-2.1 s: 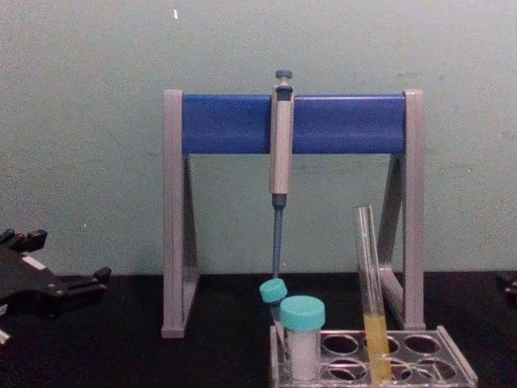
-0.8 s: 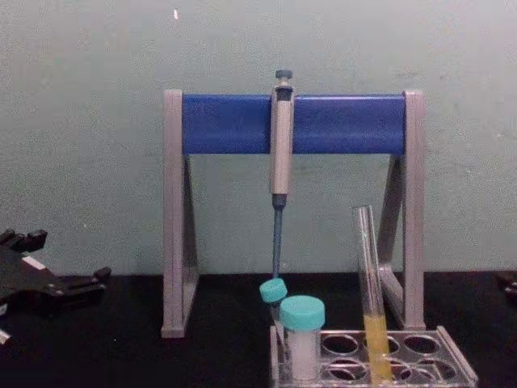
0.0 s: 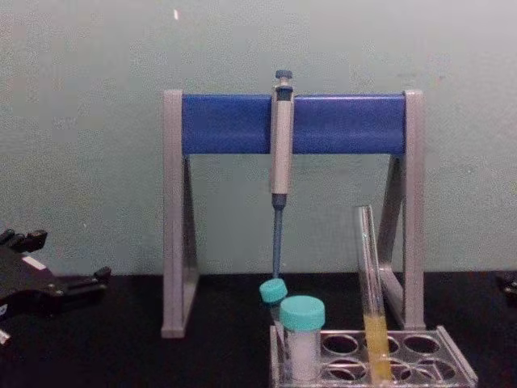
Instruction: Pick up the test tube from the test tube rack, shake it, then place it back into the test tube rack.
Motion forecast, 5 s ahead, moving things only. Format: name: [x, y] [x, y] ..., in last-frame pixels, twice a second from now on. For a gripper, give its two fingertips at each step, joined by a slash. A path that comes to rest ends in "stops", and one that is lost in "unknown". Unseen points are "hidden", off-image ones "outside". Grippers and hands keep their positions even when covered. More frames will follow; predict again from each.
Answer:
glass test tube with yellow liquid: [373, 305] [373, 305] [373, 305] [373, 305] [373, 305] [373, 305] [373, 305] [373, 305] [373, 305] [373, 303] [378, 285]
robot's right gripper: [502, 277]/outside [501, 276]/outside [474, 275]/outside [421, 277]/[471, 250] [367, 286]/[412, 260] [341, 282]/[386, 259] [330, 279]/[374, 257] [332, 277]/[373, 257] [343, 271]/[364, 261] [351, 269]/[361, 264] [354, 254]/[364, 248]

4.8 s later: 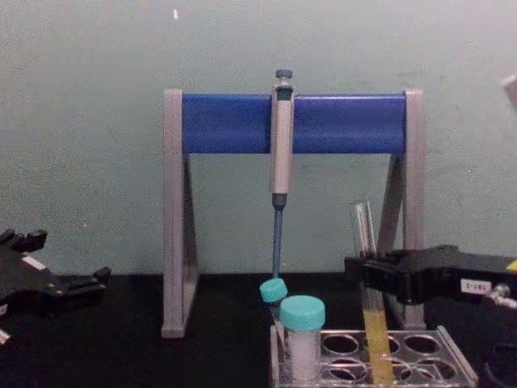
glass test tube with yellow liquid: [373, 300] [384, 261] [388, 217] [382, 185] [397, 192] [411, 201] [381, 199] [379, 196] [392, 193] [388, 196] [376, 201]
robot's right gripper: [351, 265]/[361, 259] [366, 234]/[377, 228] [376, 174]/[387, 169] [363, 149]/[375, 145] [386, 148]/[397, 143] [400, 178]/[412, 173] [351, 171]/[362, 166] [368, 158]/[380, 154] [376, 157]/[388, 153] [404, 157]/[416, 153] [398, 185]/[410, 179]

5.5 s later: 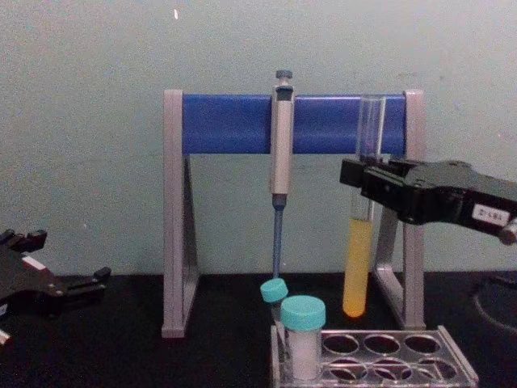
glass test tube with yellow liquid: [364, 206] [376, 191] [385, 184] [396, 188] [423, 209] [374, 230] [375, 212] [379, 196] [385, 195] stops
robot's right gripper: [347, 167]/[359, 162] [357, 149]/[368, 145] [370, 148]/[382, 144] [381, 153]/[392, 149] [406, 171]/[418, 166] [356, 189]/[368, 183] [336, 171]/[348, 166] [365, 161]/[377, 157] [371, 160]/[383, 156] stops

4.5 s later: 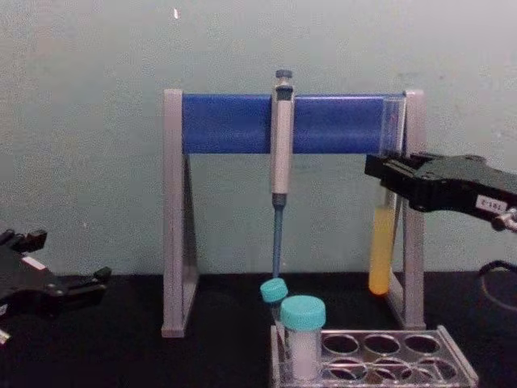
glass test tube with yellow liquid: [386, 196] [385, 197] [391, 221] [393, 237] [391, 257] [389, 276] [387, 293] [385, 304] [383, 306] [376, 306] [375, 306]
robot's right gripper: [373, 160]/[385, 156] [371, 160]/[383, 156] [378, 182]/[390, 178] [379, 195]/[390, 191] [379, 207]/[391, 203] [375, 233]/[387, 228] [371, 255]/[383, 250] [368, 272]/[380, 266] [368, 273]/[380, 267] [355, 279]/[387, 264] [347, 283]/[397, 260]

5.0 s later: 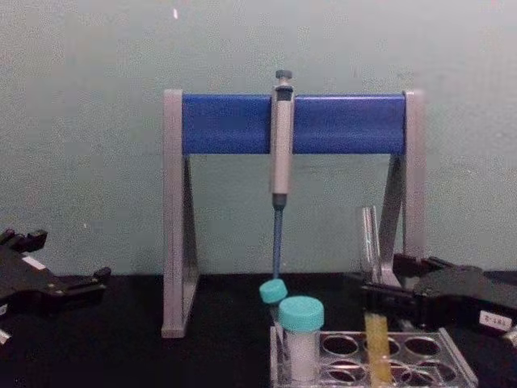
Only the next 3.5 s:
robot's right gripper: [347, 283]/[397, 260] [385, 282]/[434, 256] [468, 274]/outside [476, 320]/outside [465, 340]/outside stops

